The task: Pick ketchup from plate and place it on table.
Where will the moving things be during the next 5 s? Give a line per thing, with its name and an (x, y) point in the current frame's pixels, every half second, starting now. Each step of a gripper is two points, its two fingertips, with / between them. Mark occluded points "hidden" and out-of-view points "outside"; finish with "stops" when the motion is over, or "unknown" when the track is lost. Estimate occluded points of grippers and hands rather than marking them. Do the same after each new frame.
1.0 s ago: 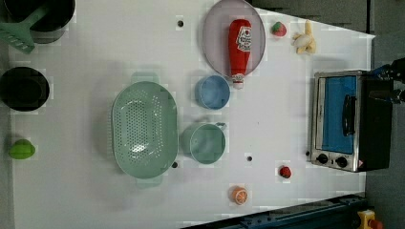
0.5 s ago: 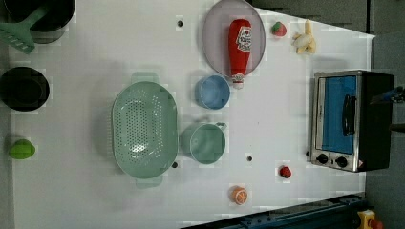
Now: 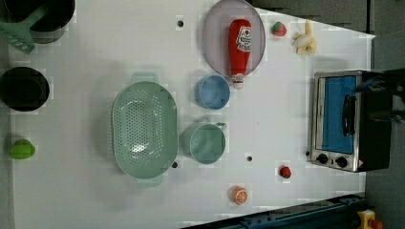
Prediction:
red ketchup bottle: (239, 50) (239, 50) (239, 50) (239, 50) (239, 48) (240, 44) (242, 39) (267, 37) (306, 44) (314, 73) (279, 116)
black robot gripper: (354, 90)/(370, 116) (291, 85)/(313, 101) (262, 70)/(284, 80) (242, 59)/(262, 66) (230, 58)/(249, 63) (229, 53)/(247, 56) (231, 48)/(248, 50) (259, 44)/(276, 48) (298, 49)/(314, 53) (304, 80)/(319, 83) (270, 123)/(283, 126)

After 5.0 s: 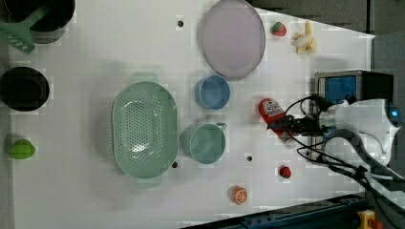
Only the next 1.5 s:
red ketchup bottle: (277, 119) (266, 124) stops
black robot gripper: (267, 127)/(280, 129) (261, 123)/(276, 131) (286, 105)/(304, 120) (320, 84)/(339, 106)

